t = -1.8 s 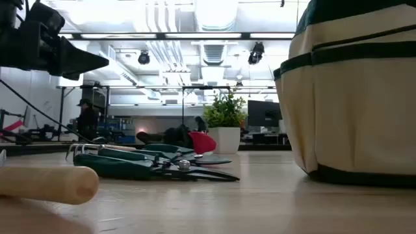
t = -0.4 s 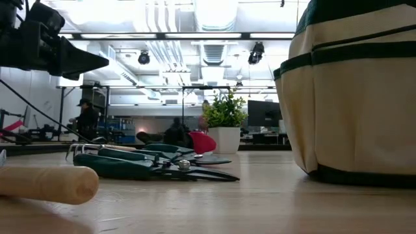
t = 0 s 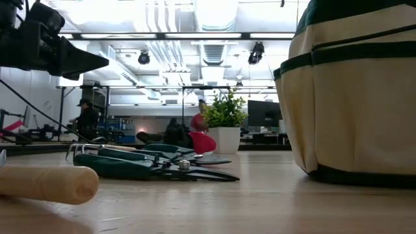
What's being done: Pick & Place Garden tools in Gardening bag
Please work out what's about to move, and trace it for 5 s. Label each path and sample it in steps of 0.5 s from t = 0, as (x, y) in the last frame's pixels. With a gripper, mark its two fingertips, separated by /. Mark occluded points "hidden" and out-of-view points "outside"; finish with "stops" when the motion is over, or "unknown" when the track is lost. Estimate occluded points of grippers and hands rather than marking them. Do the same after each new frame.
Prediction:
green-handled pruning shears: (182, 155) (182, 155) (182, 155) (182, 155) (182, 155) (182, 155) (181, 155) (176, 154) (173, 154) (179, 155) (184, 149)
robot's right gripper: (312, 31)/(312, 31) (301, 42)/(301, 42) (294, 60)/(294, 60) (255, 41)/(255, 41) (197, 55)/(197, 55) (157, 110)/(163, 114) (142, 141)/(149, 142) (148, 157)/(153, 156) (159, 140)/(165, 138) (161, 163)/(167, 160) (161, 162)/(162, 161)

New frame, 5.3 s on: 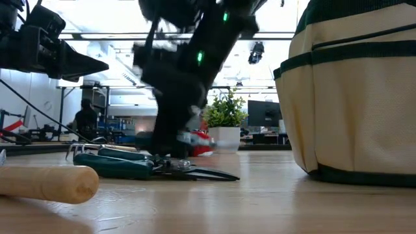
green-handled pruning shears: (179, 140) (203, 43) hidden hidden hidden hidden hidden hidden hidden hidden hidden
robot's right gripper: (157, 141)/(158, 140) (187, 41)/(187, 42) outside (368, 10)/(363, 15) (356, 66)/(351, 70) (344, 72)/(336, 79) (334, 15)/(319, 33) (252, 22)/(246, 28) (204, 78)/(203, 76) (189, 120)/(191, 116) (192, 142)/(195, 137)

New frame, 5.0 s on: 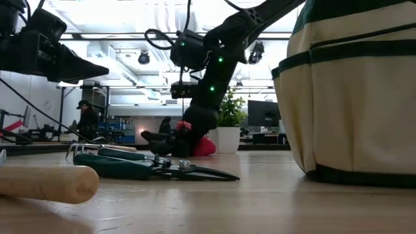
red and black gardening gloves: (180, 144) (180, 144) (179, 140) (173, 120) (170, 96) (191, 62) (239, 3) hidden hidden hidden hidden
robot's right gripper: (192, 142)/(194, 138) (194, 140)/(194, 140) (194, 136)/(194, 136) (184, 115)/(185, 115) (182, 93)/(183, 93) (204, 60)/(204, 60) outside outside (402, 13)/(402, 14) outside (411, 26)/(410, 26)

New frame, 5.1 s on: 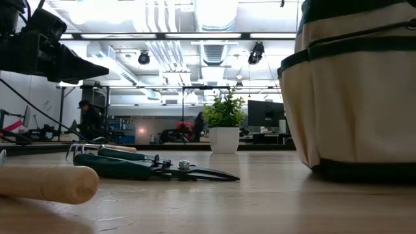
beige and green gardening bag: (360, 89) (362, 91) (362, 92) (362, 92) (362, 92) (357, 93) (341, 95) (305, 102) (270, 109) (268, 109) (266, 110)
robot's right gripper: (407, 30)/(407, 31) (398, 15)/(397, 16) outside/(408, 39) (369, 39)/(357, 44) (361, 68)/(352, 68) (319, 84)/(319, 84) (279, 88)/(279, 88) (248, 90)/(248, 90) (244, 87)/(244, 87) (245, 81)/(245, 81) (254, 51)/(251, 52)

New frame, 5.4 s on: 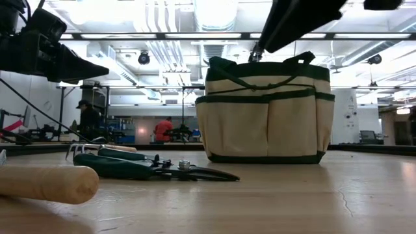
robot's right gripper: (263, 58)/(258, 55) (258, 92)/(254, 86) (257, 112)/(254, 106) (255, 95)/(255, 95) (261, 94)/(261, 94) (264, 98)/(261, 94) (262, 87)/(261, 86) (259, 50)/(259, 50) (255, 52)/(255, 52) (255, 41)/(255, 41) (256, 36)/(256, 36)

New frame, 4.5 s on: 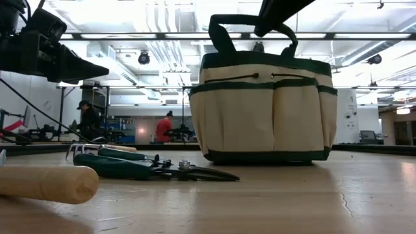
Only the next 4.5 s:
beige and green gardening bag: (265, 105) (264, 104) (264, 104) (268, 105) (274, 107) (280, 108) (285, 110) stops
robot's right gripper: (255, 41)/(255, 41) (256, 36)/(256, 36) (259, 37)/(259, 37) (264, 31)/(264, 31) (270, 44)/(270, 44) (276, 51)/(276, 51) (285, 66)/(285, 66) (285, 72)/(285, 73) (284, 65)/(282, 76) (292, 40)/(287, 60)

